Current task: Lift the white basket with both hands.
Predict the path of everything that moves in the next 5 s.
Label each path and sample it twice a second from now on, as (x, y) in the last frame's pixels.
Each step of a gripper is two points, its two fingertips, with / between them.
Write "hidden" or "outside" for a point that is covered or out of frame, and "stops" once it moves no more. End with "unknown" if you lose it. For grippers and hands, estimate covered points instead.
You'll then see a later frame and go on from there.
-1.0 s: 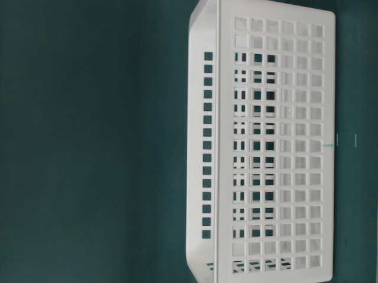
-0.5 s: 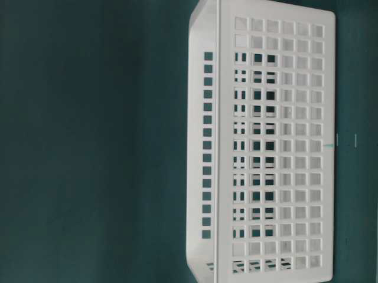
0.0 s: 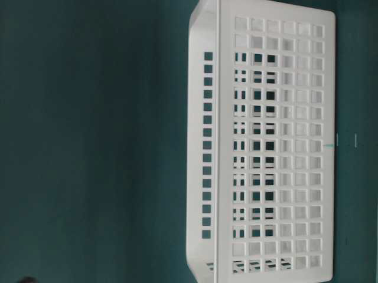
white plastic basket: (262, 143) (262, 143) (262, 143) (262, 143) (262, 143) (262, 143) (262, 143) (261, 144) (261, 145) (251, 147) (249, 144)
left gripper: outside outside outside (140, 274)/(140, 279) (173, 261)/(174, 265) (226, 252)/(226, 255) (246, 249)/(245, 256) (255, 256)/(251, 273) (259, 260)/(253, 282) (246, 266)/(242, 282) (245, 267)/(242, 282)
right gripper: outside outside outside (162, 9)/(162, 6) (192, 35)/(192, 32) (236, 48)/(236, 45) (257, 44)/(255, 38) (266, 33)/(262, 19) (271, 27)/(265, 9) (261, 29)/(257, 10) (259, 24)/(255, 6)

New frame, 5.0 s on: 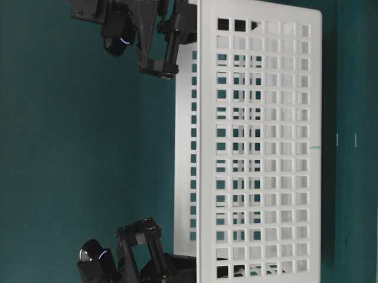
white plastic basket: (249, 144) (260, 142) (272, 142) (285, 143) (295, 144) (302, 145) (307, 145) (310, 144) (312, 144) stops
left gripper: (245, 267)/(241, 282) (253, 273)/(250, 282) (261, 278)/(259, 282) (269, 281)/(267, 282) (279, 282)/(278, 282) (292, 282)/(291, 282) (298, 282)/(296, 282) (298, 282)/(297, 282) (304, 282)/(304, 282) (307, 269)/(307, 272) outside
right gripper: (259, 25)/(255, 6) (268, 9)/(263, 2) (277, 2)/(272, 0) (286, 1)/(282, 0) (295, 0)/(291, 0) (305, 0)/(301, 0) (311, 0)/(306, 0) (314, 0)/(309, 0) (320, 0)/(317, 0) (322, 21)/(322, 17) (278, 6)/(277, 5)

